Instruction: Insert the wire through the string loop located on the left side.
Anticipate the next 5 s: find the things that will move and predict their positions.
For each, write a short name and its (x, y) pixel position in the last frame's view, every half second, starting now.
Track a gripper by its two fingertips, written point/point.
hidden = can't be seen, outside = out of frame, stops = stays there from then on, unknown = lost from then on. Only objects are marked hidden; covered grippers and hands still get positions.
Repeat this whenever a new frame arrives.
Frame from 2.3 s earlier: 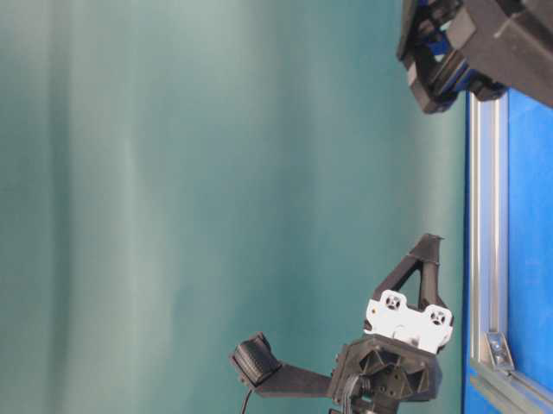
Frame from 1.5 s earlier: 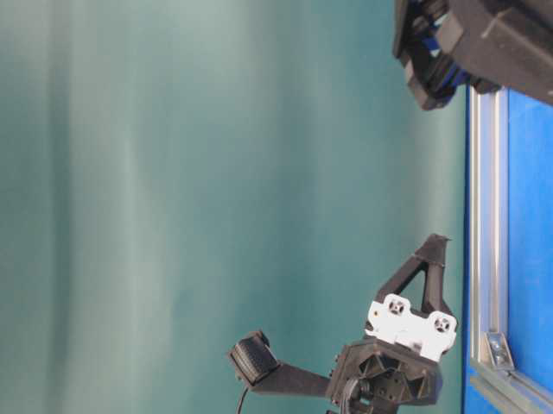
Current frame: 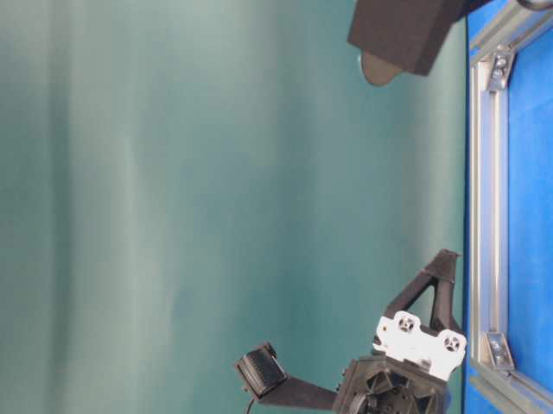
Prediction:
right gripper: outside outside outside outside outside outside outside (551, 254)/(551, 255) (551, 274)/(551, 275) (551, 299)/(551, 299) (551, 325)/(551, 322)

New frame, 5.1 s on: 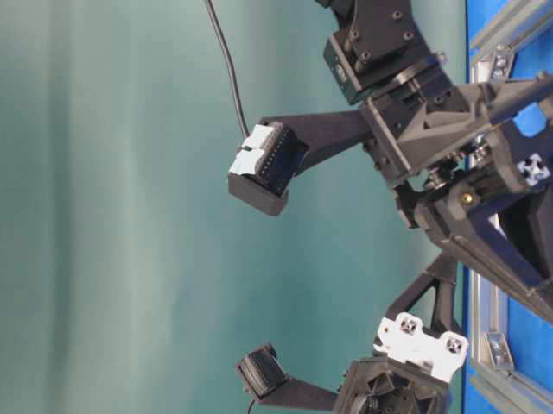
left gripper: (460, 255)/(447, 251) (460, 255)/(447, 251) (460, 255)/(447, 251) (460, 255)/(447, 251) (460, 255)/(447, 251) (460, 255)/(447, 251) (463, 297)/(450, 293) (465, 326)/(453, 322) outside outside outside

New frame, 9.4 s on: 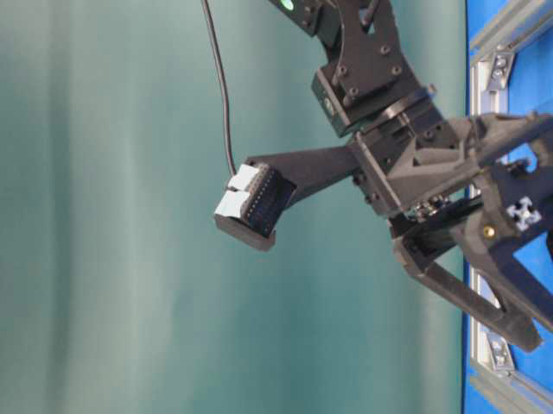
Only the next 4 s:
right gripper: (551, 359)/(536, 348) (551, 357)/(538, 343) (551, 357)/(541, 343) (551, 357)/(542, 343) (551, 357)/(542, 343) (483, 353)/(470, 351) (411, 349)/(397, 359) stops

